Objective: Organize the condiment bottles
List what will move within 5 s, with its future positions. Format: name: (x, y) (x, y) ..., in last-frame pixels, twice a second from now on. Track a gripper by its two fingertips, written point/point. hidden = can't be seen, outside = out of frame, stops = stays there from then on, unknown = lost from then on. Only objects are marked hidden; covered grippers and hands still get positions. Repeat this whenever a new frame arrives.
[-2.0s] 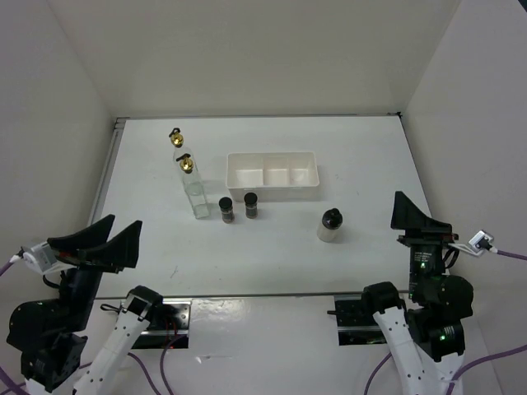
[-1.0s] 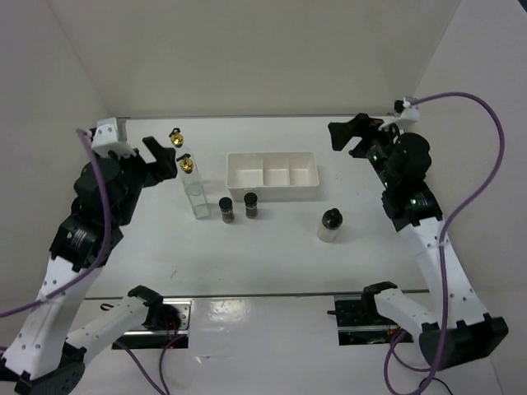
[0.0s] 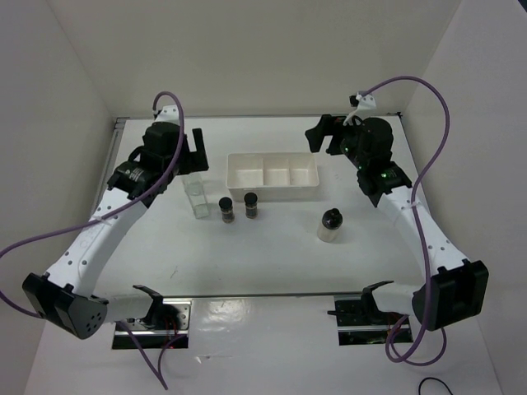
glass bottle with gold pourer: (194, 188) (194, 188) (194, 188) (194, 188) (193, 189) (193, 183) (201, 163) (217, 147) (234, 135) (240, 135) (243, 142)
robot's left gripper: (173, 159)/(204, 156) (173, 171)/(202, 167) (174, 166)/(202, 164) (179, 167)/(200, 165) (186, 167)/(198, 167) (187, 163)/(199, 163) (189, 130)/(202, 130) (216, 116)/(228, 118) (233, 104)/(244, 106) (242, 106)/(253, 108) (240, 111)/(251, 112)
robot's right gripper: (307, 131)/(333, 129) (305, 134)/(331, 132) (304, 135)/(330, 134) (304, 134)/(330, 134) (304, 134)/(330, 134) (304, 135)/(330, 134) (305, 134)/(331, 134) (308, 142)/(334, 143) (319, 140)/(346, 142) (323, 141)/(349, 142) (324, 141)/(350, 142)

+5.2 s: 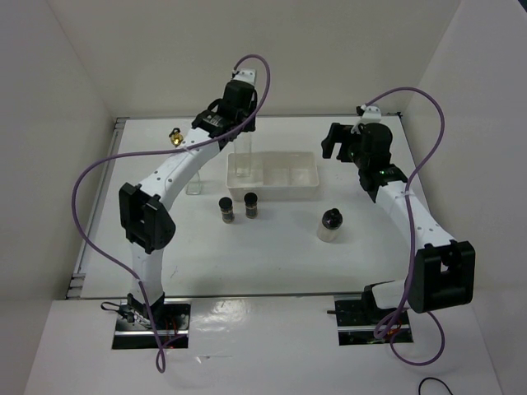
robot's left gripper: (240, 119)/(251, 120) (239, 127)/(249, 127) (240, 125)/(250, 126) (241, 125)/(251, 125) (233, 124)/(255, 125) (231, 114)/(260, 117) (182, 105)/(217, 103) (157, 139)/(189, 134) (162, 145)/(193, 141) stops
robot's right gripper: (324, 142)/(350, 143) (323, 144)/(349, 144) (323, 144)/(349, 144) (322, 144)/(348, 144) (322, 145)/(348, 145) (320, 146)/(346, 146) (318, 146)/(343, 146) (315, 148)/(339, 148) (314, 148)/(339, 149) (314, 152)/(338, 153) (313, 153)/(338, 154)

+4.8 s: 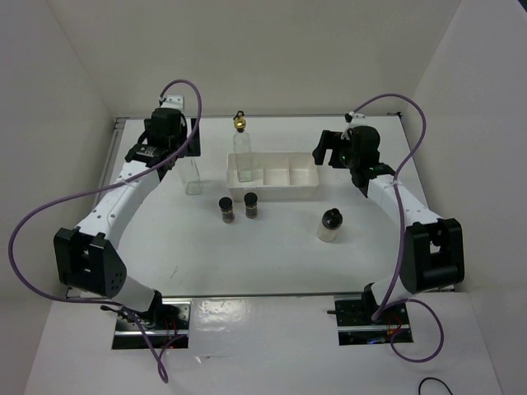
glass bottle with gold pourer: (185, 165) (185, 165) (185, 165) (185, 165) (188, 150) (204, 142) (229, 153) (231, 151) (236, 159) (239, 163) (242, 167)
robot's left gripper: (164, 145)/(194, 144) (169, 141)/(194, 141) (174, 140)/(190, 141) (177, 142)/(188, 143) (175, 129)/(187, 129) (199, 114)/(211, 114) (220, 124)/(231, 124) (221, 121)/(233, 121) (226, 134)/(238, 133) (231, 138)/(242, 138) (236, 144)/(247, 143)

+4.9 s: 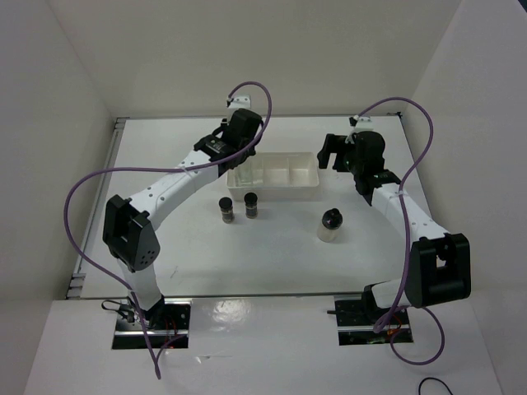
small black-lidded spice jar: (251, 206) (251, 206) (251, 206) (251, 206) (251, 206) (251, 206) (251, 206) (251, 206) (253, 205) (259, 201) (278, 169)
robot's left gripper: (236, 144)/(247, 143) (230, 143)/(252, 142) (225, 141)/(254, 142) (198, 161)/(229, 165) (192, 195)/(221, 194) (187, 200)/(216, 198) (184, 202)/(213, 200) (181, 204)/(211, 201) (180, 205)/(209, 202) (178, 205)/(207, 201) (176, 203)/(205, 199)
robot's right gripper: (318, 155)/(344, 155) (316, 157)/(341, 157) (311, 159)/(335, 158) (276, 171)/(300, 165) (242, 190)/(265, 183) (243, 196)/(266, 190) (243, 198)/(265, 192) (244, 201)/(263, 196) (246, 201)/(259, 198) (256, 196)/(268, 193) (285, 154)/(298, 152)

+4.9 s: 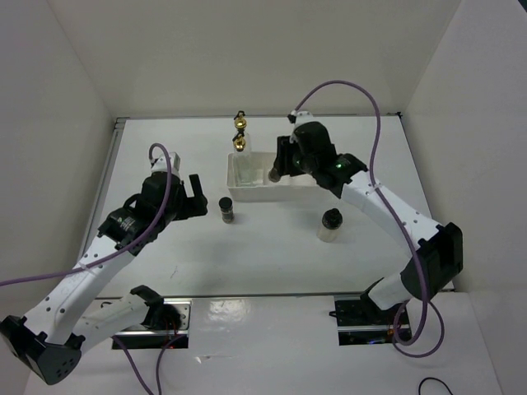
small black-lidded spice jar: (278, 170) (278, 164) (278, 159) (278, 160) stops
small black-lidded spice jar: (226, 210) (226, 210) (226, 210) (226, 210) (226, 210) (226, 210) (226, 210) (226, 210) (226, 210) (226, 210) (237, 218)
robot's left gripper: (176, 204)/(205, 200) (174, 204)/(203, 199) (171, 198)/(200, 192) (170, 196)/(199, 189) (172, 196)/(200, 190) (173, 194)/(201, 188) (168, 195)/(195, 187) (157, 192)/(184, 182) (153, 193)/(180, 183) stops
robot's right gripper: (276, 164)/(288, 161) (278, 148)/(291, 145) (275, 150)/(286, 148) (272, 156)/(283, 153) (268, 157)/(285, 154) (273, 146)/(296, 143) (248, 201)/(269, 190) (222, 214)/(243, 202) (215, 208)/(236, 197) (216, 206)/(234, 197) (222, 207)/(233, 202)

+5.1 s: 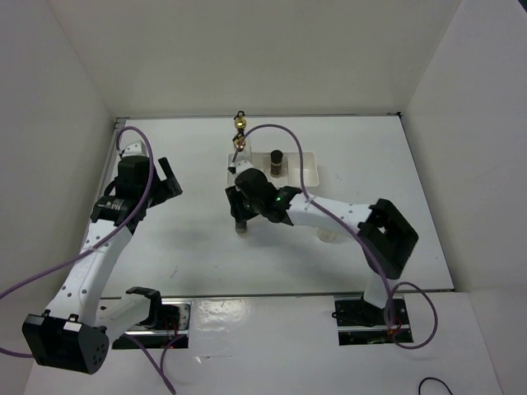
small black-lidded spice jar: (240, 220) (275, 187) (287, 165) (280, 172) (276, 176) stops
white shaker with black cap: (329, 225) (329, 225) (329, 225) (329, 225) (329, 225) (329, 225) (329, 225) (329, 225) (324, 223) (319, 219) (314, 218)
robot's right gripper: (232, 213)/(243, 207) (271, 178)/(284, 175) (283, 154)/(296, 153) (274, 160)/(286, 160) (268, 167)/(283, 167) (271, 158)/(298, 158) (308, 177)/(337, 183) (321, 202)/(343, 211) (328, 208)/(336, 211) (317, 202)/(325, 204) (309, 200)/(322, 202)

